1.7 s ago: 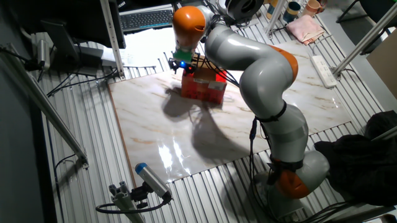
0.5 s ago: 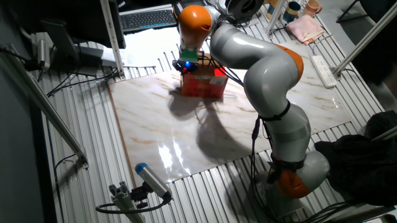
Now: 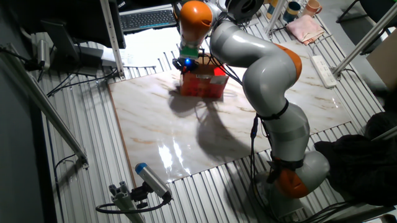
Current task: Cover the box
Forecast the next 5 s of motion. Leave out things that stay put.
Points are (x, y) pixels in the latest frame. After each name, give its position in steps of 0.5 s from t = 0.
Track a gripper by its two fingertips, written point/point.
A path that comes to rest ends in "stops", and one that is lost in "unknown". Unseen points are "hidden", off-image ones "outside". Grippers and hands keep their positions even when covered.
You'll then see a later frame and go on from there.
gripper: (182, 72)/(183, 72) (181, 72)/(183, 72) (182, 72)/(183, 72) (180, 71)/(184, 71) (180, 69)/(189, 70) (185, 70)/(189, 70) (189, 71)/(189, 71) (190, 72)/(190, 72) stops

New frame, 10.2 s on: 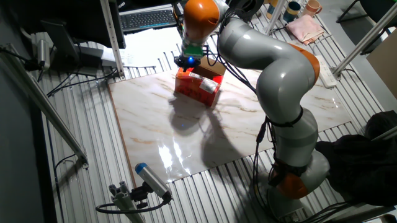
gripper: (184, 70)/(184, 70) (184, 70)/(184, 70) (189, 63)/(189, 63) (188, 64)/(188, 64) (189, 64)/(189, 64) (189, 63)/(189, 63) (196, 55)/(196, 55) (202, 52)/(202, 52) (203, 52)/(203, 52) (202, 52)/(202, 52) (198, 54)/(198, 54)

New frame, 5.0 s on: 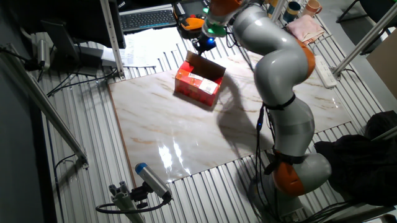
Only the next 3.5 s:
gripper: (198, 54)/(198, 54) (195, 56)/(195, 56) (192, 61)/(192, 61) (191, 66)/(191, 66) (188, 69)/(188, 69) (187, 69)/(187, 69) (189, 63)/(189, 63) (188, 63)/(188, 63)

